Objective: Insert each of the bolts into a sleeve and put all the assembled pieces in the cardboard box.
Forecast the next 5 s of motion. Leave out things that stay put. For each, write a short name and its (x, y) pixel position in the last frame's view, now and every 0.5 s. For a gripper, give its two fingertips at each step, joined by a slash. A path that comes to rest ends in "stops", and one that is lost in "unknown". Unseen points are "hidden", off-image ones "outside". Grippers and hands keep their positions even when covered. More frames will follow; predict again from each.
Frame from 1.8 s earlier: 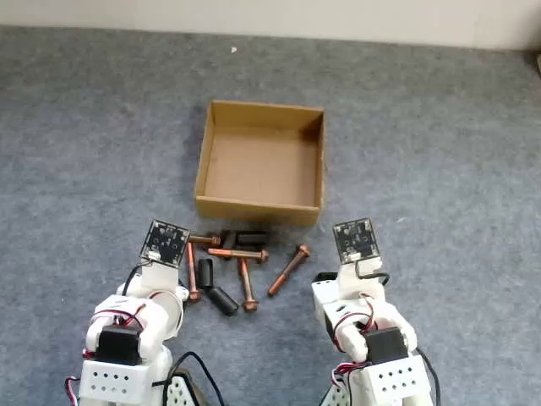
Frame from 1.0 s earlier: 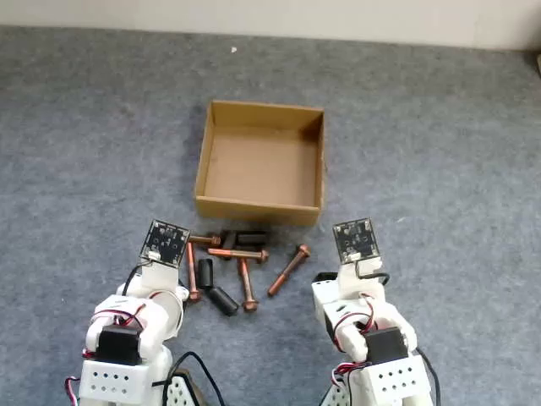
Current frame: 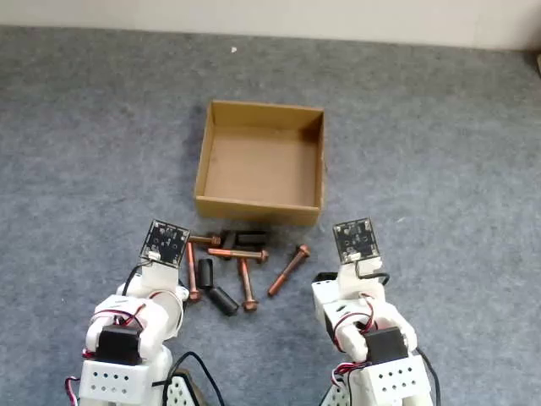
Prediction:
left gripper: (164, 286)/(172, 288) (164, 286)/(172, 288) (164, 286)/(172, 288) (153, 283)/(162, 284) (113, 274)/(123, 274) (105, 269)/(115, 268) (103, 258)/(118, 255) (103, 258)/(118, 255) (103, 258)/(118, 255) (102, 235)/(137, 242) (140, 234)/(176, 258)
right gripper: (321, 276)/(331, 274) (321, 276)/(331, 274) (321, 276)/(331, 274) (318, 261)/(327, 259) (292, 243)/(298, 239) (236, 283)/(258, 259) (212, 304)/(233, 282) (216, 308)/(230, 294) (218, 293)/(232, 282) (299, 265)/(315, 260) (362, 244)/(379, 244)

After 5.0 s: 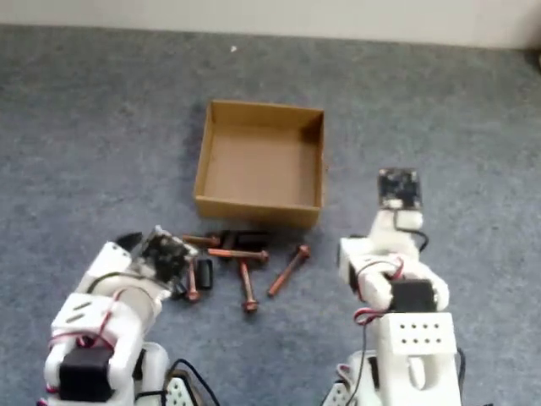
black sleeve: hidden hidden hidden hidden hidden hidden (317, 211) (264, 226) (259, 227) (263, 225) (264, 225)
copper bolt: (289, 270) (289, 270) (289, 270) (289, 270) (281, 244) (271, 212) (228, 171) (207, 158) (232, 173) (247, 180) (249, 183)
left gripper: (140, 234)/(176, 258) (209, 237)/(238, 264) (257, 241)/(280, 264) (280, 252)/(296, 267) (274, 234)/(287, 244) (262, 209)/(273, 215) (222, 169)/(235, 171) (201, 156)/(217, 155) (227, 169)/(242, 170) (241, 176)/(256, 178) (243, 178)/(257, 181)
right gripper: (362, 244)/(379, 244) (384, 238)/(401, 242) (389, 237)/(406, 241) (389, 237)/(406, 241) (386, 232)/(404, 236) (384, 227)/(401, 230) (319, 213)/(342, 207) (250, 227)/(273, 213) (245, 228)/(265, 213) (250, 227)/(268, 211) (250, 227)/(269, 211)

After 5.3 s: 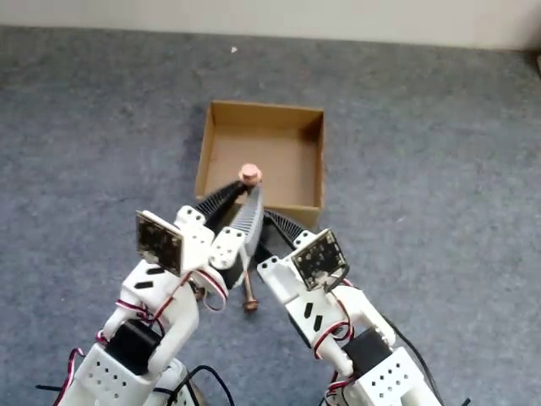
black sleeve: (264, 225) (271, 223) (276, 226) (281, 232) (285, 238) (285, 215) (266, 184) (245, 171) hidden hidden (215, 174)
copper bolt: (251, 186) (262, 202) (271, 215) (278, 225) (285, 235) (285, 211) (266, 179) (245, 167) hidden hidden (215, 173)
left gripper: (245, 182)/(260, 184) (255, 195)/(271, 199) (231, 209)/(247, 212) (186, 224)/(201, 223) (140, 239)/(154, 234) (135, 238)/(149, 233) (134, 237)/(147, 232) (131, 237)/(144, 232) (124, 238)/(138, 234) (118, 239)/(131, 235) (117, 239)/(130, 235)
right gripper: (250, 227)/(269, 211) (259, 222)/(277, 207) (264, 224)/(283, 209) (268, 229)/(288, 215) (271, 233)/(293, 222) (271, 210)/(296, 200) (253, 182)/(277, 171) (236, 184)/(255, 174) (235, 209)/(254, 196) (234, 234)/(253, 218) (238, 251)/(256, 232)

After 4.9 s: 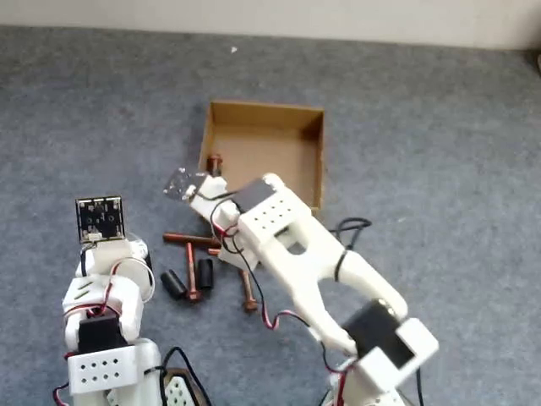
black sleeve: hidden hidden hidden hidden hidden hidden (341, 216) (358, 209) (370, 203) stops
left gripper: (117, 239)/(130, 235) (117, 239)/(130, 235) (117, 239)/(130, 235) (117, 239)/(130, 235) (117, 239)/(130, 235) (117, 239)/(130, 235) (116, 228)/(142, 232) (186, 215)/(210, 233) (212, 221)/(232, 242) (232, 240)/(248, 257) (237, 239)/(249, 249)
right gripper: (238, 251)/(256, 233) (241, 249)/(255, 232) (242, 248)/(254, 233) (260, 245)/(274, 232) (278, 242)/(293, 232) (296, 239)/(312, 232) (333, 219)/(352, 215) (349, 212)/(368, 211) (361, 206)/(380, 206) stops

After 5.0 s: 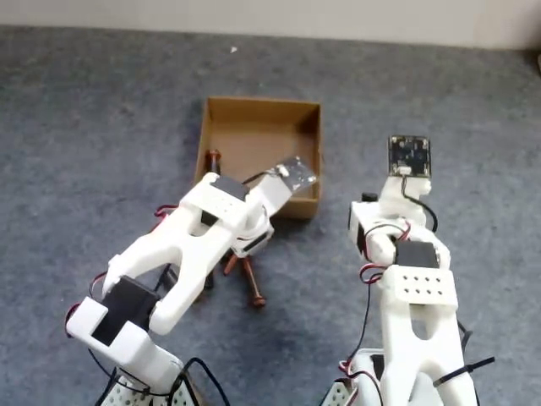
black sleeve: (370, 203) (370, 203) (370, 203) (359, 209) (315, 224) (289, 230) (281, 228) (279, 232) stops
copper bolt: (242, 250) hidden hidden hidden (237, 191) (237, 178) (258, 184) (268, 190) (267, 193) (267, 196) (270, 203)
left gripper: (237, 239)/(249, 249) (238, 235)/(246, 243) (237, 231)/(246, 239) (235, 215)/(246, 221) (231, 187)/(245, 192) (231, 175)/(247, 178) (252, 181)/(268, 184) (262, 185)/(277, 190) (261, 188)/(276, 193) (261, 191)/(276, 195) (264, 196)/(280, 201)
right gripper: (361, 206)/(380, 206) (361, 206)/(380, 206) (361, 206)/(380, 206) (347, 210)/(369, 208) (302, 225)/(325, 217) (276, 232)/(299, 220) (268, 232)/(290, 218) (266, 236)/(286, 220) (265, 239)/(284, 223) stops

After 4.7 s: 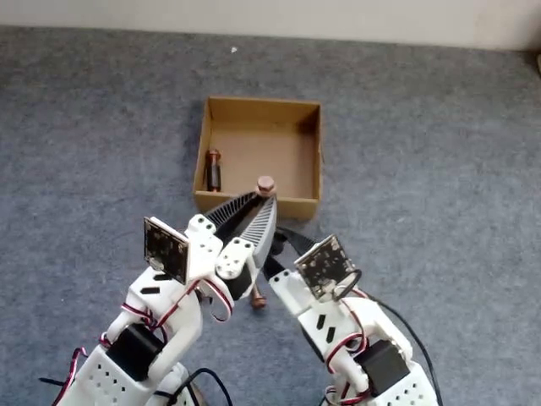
black sleeve: (276, 239) (282, 234) (288, 229) (291, 227) (305, 222) (303, 224) (302, 217) (292, 176) (272, 158) (281, 153) hidden
copper bolt: (266, 197) (273, 206) (280, 216) (287, 218) (304, 218) (303, 220) (302, 212) (291, 172) (273, 154) (282, 150) hidden
left gripper: (260, 192)/(276, 196) (266, 199)/(282, 204) (272, 206)/(289, 212) (276, 212)/(291, 218) (242, 227)/(256, 235) (154, 232)/(173, 235) (142, 237)/(157, 238) stops
right gripper: (262, 244)/(281, 228) (269, 239)/(289, 223) (276, 233)/(297, 218) (278, 229)/(298, 214) (291, 219)/(317, 210) (290, 221)/(315, 213) (289, 215)/(314, 206) (279, 176)/(304, 166) (263, 161)/(283, 152) (262, 162)/(284, 154) (234, 195)/(261, 192)

